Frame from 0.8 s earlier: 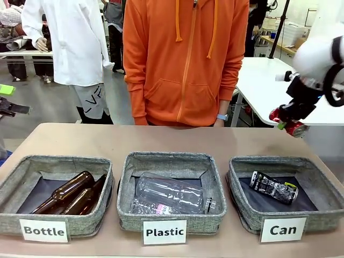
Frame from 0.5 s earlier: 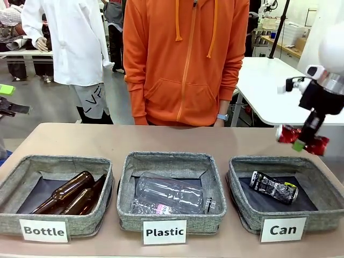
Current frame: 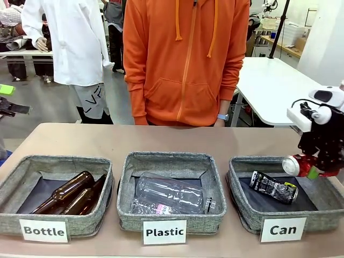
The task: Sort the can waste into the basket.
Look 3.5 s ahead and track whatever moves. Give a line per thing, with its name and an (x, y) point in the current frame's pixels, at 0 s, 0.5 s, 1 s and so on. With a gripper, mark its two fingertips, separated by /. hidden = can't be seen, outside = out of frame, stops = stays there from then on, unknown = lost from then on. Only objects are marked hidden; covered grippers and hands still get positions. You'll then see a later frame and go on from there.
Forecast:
red soda can: (311, 166) (310, 176) (291, 203) stops
robot's right gripper: (302, 170)/(308, 178) (303, 164)/(320, 183) (303, 161)/(323, 183) (301, 162)/(314, 178) (301, 143)/(311, 132) (291, 126)/(297, 102) (292, 129)/(298, 106) (293, 130)/(299, 107)

